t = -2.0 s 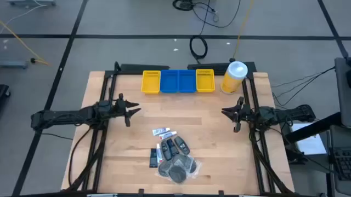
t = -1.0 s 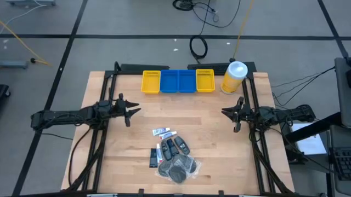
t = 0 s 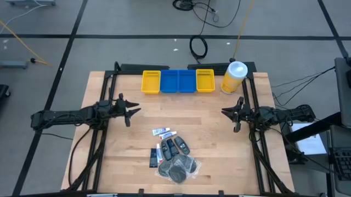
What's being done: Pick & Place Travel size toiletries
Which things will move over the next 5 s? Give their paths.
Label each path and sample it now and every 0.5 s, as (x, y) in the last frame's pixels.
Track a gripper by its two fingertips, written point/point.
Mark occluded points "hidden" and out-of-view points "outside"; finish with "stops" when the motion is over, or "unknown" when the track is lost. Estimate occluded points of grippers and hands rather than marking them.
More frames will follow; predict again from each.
robot's right gripper: (222, 111)/(222, 110) (222, 111)/(222, 109) (223, 110)/(223, 109) (214, 116)/(214, 114) (195, 137)/(195, 135) (186, 149)/(186, 147) (183, 150)/(185, 141) stops

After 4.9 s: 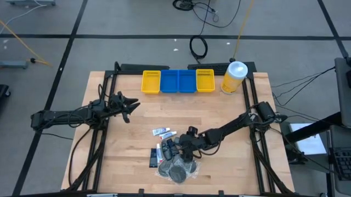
dark gray travel bottle: (182, 145) (182, 145) (182, 145) (182, 145) (181, 138) (180, 120) (179, 103) (182, 89) (185, 80) (187, 76) (188, 76)
robot's right gripper: (181, 149)/(183, 140) (181, 148)/(183, 139) (181, 148)/(183, 140) (181, 147)/(183, 140) (181, 146)/(182, 139) (177, 131)/(179, 124) (178, 107)/(181, 101) (179, 91)/(183, 86) (182, 82)/(187, 78) (183, 80)/(188, 76) (183, 79)/(188, 75)

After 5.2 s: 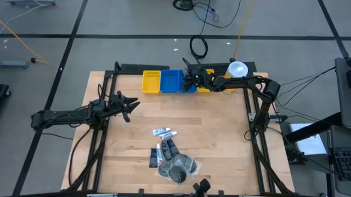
robot's right gripper: (183, 79)/(188, 75) (183, 79)/(190, 74) (181, 82)/(187, 76) (172, 103)/(175, 95) (175, 127)/(175, 118) (177, 137)/(176, 127) (175, 138)/(175, 129) (174, 138)/(173, 129) (174, 138)/(173, 131) (173, 136)/(173, 133) (173, 135)/(173, 133)

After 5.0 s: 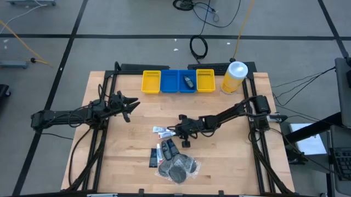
white toothpaste tube with red mark: (167, 134) (166, 120) (168, 96) (169, 82) (170, 75) (171, 74) (168, 74) (168, 75) (172, 80) stops
robot's right gripper: (173, 135)/(173, 133) (172, 120)/(172, 119) (173, 98)/(174, 97) (175, 84)/(176, 83) (176, 80)/(177, 79) (175, 79)/(176, 78) (173, 80)/(174, 79) (173, 80)/(174, 79) (172, 81)/(174, 79) (166, 93)/(167, 90) (164, 113)/(164, 110)

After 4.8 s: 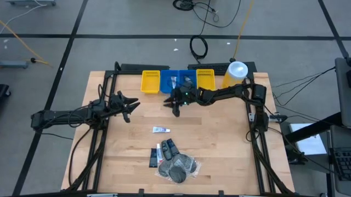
robot's left gripper: (139, 99)/(140, 103) (143, 111)/(143, 115) (149, 116)/(150, 120) (159, 124)/(159, 128) (165, 128)/(164, 132) (166, 128)/(165, 133) (167, 126)/(167, 134) (167, 128)/(167, 135) (168, 128)/(167, 135) (167, 131)/(167, 132) (160, 120)/(160, 121)
robot's right gripper: (163, 106)/(164, 103) (169, 124)/(168, 121) (175, 138)/(174, 135) (177, 143)/(176, 140) stops

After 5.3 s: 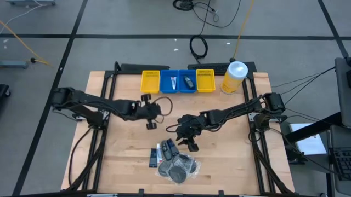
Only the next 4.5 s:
white and blue toothpaste tube: hidden hidden hidden (168, 80) (168, 78) (168, 77) (174, 79) (180, 80) stops
robot's left gripper: (159, 108)/(159, 109) (164, 91)/(165, 92) (171, 81)/(172, 82) (173, 74)/(174, 75) (173, 73)/(174, 75) (172, 73)/(174, 74) (170, 70)/(174, 74) (172, 73)/(176, 77) (175, 77)/(178, 82) (174, 82)/(175, 87)
robot's right gripper: (178, 145)/(176, 141) (177, 145)/(176, 141) (176, 145)/(174, 141) (175, 145)/(174, 141) (175, 145)/(174, 141) (175, 145)/(174, 141) (175, 145)/(174, 141) (175, 144)/(174, 141) (178, 138)/(177, 134) (181, 136)/(180, 132)

